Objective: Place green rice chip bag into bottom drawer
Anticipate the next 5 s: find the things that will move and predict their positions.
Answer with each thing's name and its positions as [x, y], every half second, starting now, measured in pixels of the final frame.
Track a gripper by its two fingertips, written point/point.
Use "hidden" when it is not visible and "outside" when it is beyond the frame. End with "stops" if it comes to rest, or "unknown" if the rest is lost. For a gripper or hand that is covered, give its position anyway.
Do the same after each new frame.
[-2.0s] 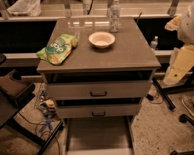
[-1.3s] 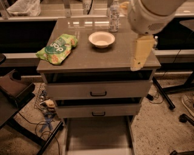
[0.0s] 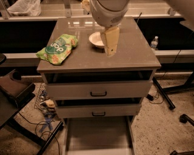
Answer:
robot gripper with yellow fingers: [110, 56]/[82, 4] [98, 52]/[69, 8] [86, 49]/[55, 12] [77, 47]/[47, 16] [77, 48]/[48, 20] [76, 50]/[49, 27] [75, 53]/[49, 34] [74, 54]/[51, 39] [72, 54]/[53, 41] [70, 52]/[55, 42] [69, 51]/[58, 43]

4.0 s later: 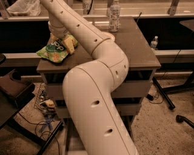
green rice chip bag: [58, 48] [58, 48] [59, 47] [58, 46] [60, 38] [62, 28] [57, 18] [73, 42] [89, 55] [93, 59] [108, 77]
robot gripper with yellow fingers: [72, 54]/[53, 41] [70, 52]/[55, 42] [69, 51]/[58, 43] [68, 50]/[58, 42] [70, 42]/[60, 33] [71, 33]/[63, 22] [67, 25]/[63, 13] [83, 49]/[79, 36] [98, 62]/[94, 50] [101, 66]/[98, 54] [113, 86]/[111, 74]

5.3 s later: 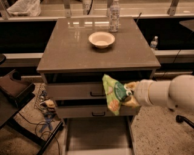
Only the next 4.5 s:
green rice chip bag: [119, 94] [121, 109] [120, 113] [117, 115] [111, 121] [106, 129] [103, 135] [101, 136] stops
robot gripper with yellow fingers: [123, 104]/[122, 92] [126, 117]/[124, 106] [125, 121]/[123, 110] [121, 122]/[120, 111] [115, 129]/[114, 119] [110, 136]/[109, 127] [106, 141]/[105, 132] [104, 143]/[103, 134] stops

